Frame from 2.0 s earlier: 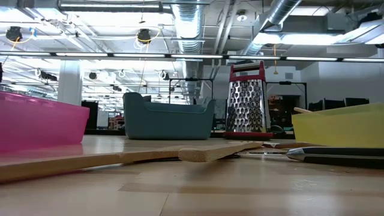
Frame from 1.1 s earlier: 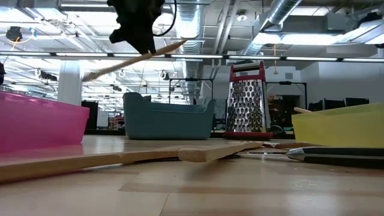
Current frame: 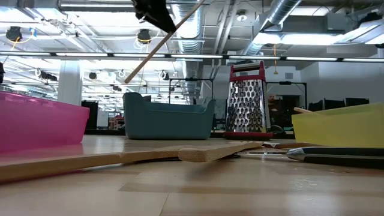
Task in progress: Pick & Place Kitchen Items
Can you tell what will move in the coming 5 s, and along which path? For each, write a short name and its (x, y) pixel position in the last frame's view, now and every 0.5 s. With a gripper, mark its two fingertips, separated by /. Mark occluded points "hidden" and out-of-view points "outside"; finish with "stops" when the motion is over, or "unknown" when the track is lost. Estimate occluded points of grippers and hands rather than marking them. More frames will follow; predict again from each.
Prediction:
flat wooden spatula: (167, 38) (173, 28) (195, 36) (207, 26) (213, 19) (214, 18) (215, 16) (215, 16) (230, 50) (248, 48) (303, 47)
robot's left gripper: (173, 32)/(175, 31) (179, 22)/(178, 23) (201, 28)/(200, 30) (208, 28)/(205, 32) (210, 21)/(206, 25) (211, 19)/(207, 24) (213, 18)/(210, 23) (214, 17)/(211, 22) (214, 16)/(211, 20) (210, 10)/(209, 12) outside
robot's right gripper: outside outside outside outside/(263, 2) (216, 29)/(224, 42) (198, 37)/(204, 53) (200, 19)/(205, 36) (191, 30)/(196, 47) (193, 38)/(194, 40) (205, 25)/(205, 26) (262, 16)/(262, 18)

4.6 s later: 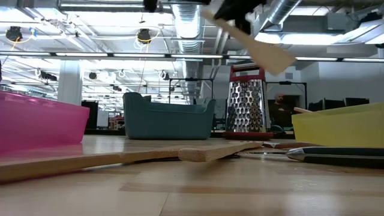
flat wooden spatula: (251, 44) (316, 47) (334, 80) (342, 98) (343, 107) (340, 113) (337, 118) (338, 121) (339, 124) stops
robot's left gripper: (210, 3)/(209, 3) outside outside outside outside outside outside outside outside (158, 85)/(160, 75) (125, 96)/(129, 79)
robot's right gripper: (215, 19)/(215, 20) (267, 22)/(267, 23) (281, 54)/(281, 56) (292, 77)/(292, 79) (298, 91)/(299, 92) (296, 100)/(297, 101) (291, 106)/(293, 109) (286, 100)/(291, 106) (267, 42)/(271, 55) (270, 36)/(274, 48) (270, 38)/(274, 51)

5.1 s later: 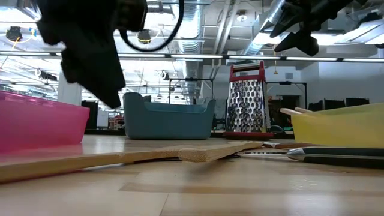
long wooden spoon: (111, 158) (111, 158) (111, 158) (107, 156) (101, 152) (107, 119) hidden hidden hidden hidden hidden
robot's left gripper: (120, 104)/(124, 89) (101, 156)/(104, 152) (125, 147)/(129, 141) (112, 155)/(113, 157) (111, 162)/(112, 163) (138, 126)/(139, 126) (166, 24)/(168, 21) outside outside outside outside

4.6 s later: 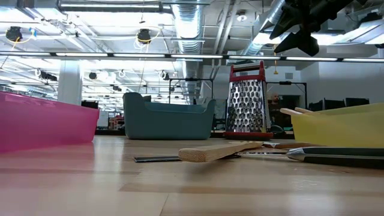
long wooden spoon: hidden hidden (89, 4) (106, 5) hidden (185, 3) (165, 5) (134, 10) (89, 15) (56, 44) (44, 74)
robot's left gripper: outside outside outside outside outside outside outside outside (123, 10)/(124, 6) (57, 42)/(59, 40) (9, 67)/(11, 66)

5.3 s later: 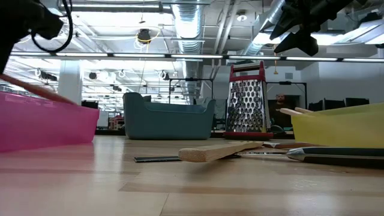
long wooden spoon: (39, 91) (28, 96) hidden hidden hidden hidden hidden hidden hidden hidden hidden
robot's left gripper: outside outside outside outside outside outside outside outside outside outside (105, 18)/outside

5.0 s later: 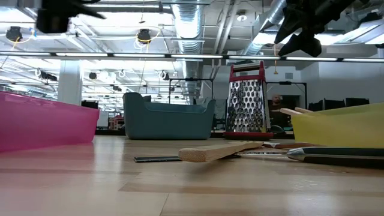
light wooden spoon: (223, 150) (223, 150) (223, 150) (223, 150) (223, 150) (223, 150) (213, 148) (200, 113) (211, 44) (237, 12) hidden
robot's left gripper: (105, 18)/outside (150, 70)/(162, 51) (160, 24)/outside outside outside outside outside outside outside outside outside
robot's right gripper: (274, 43)/(278, 55) (274, 42)/(279, 55) (271, 46)/(263, 58) (251, 90)/(233, 90) (231, 126)/(209, 119) (248, 152)/(222, 144) (240, 151)/(231, 148) (220, 115)/(212, 113) (211, 51)/(206, 51) outside outside

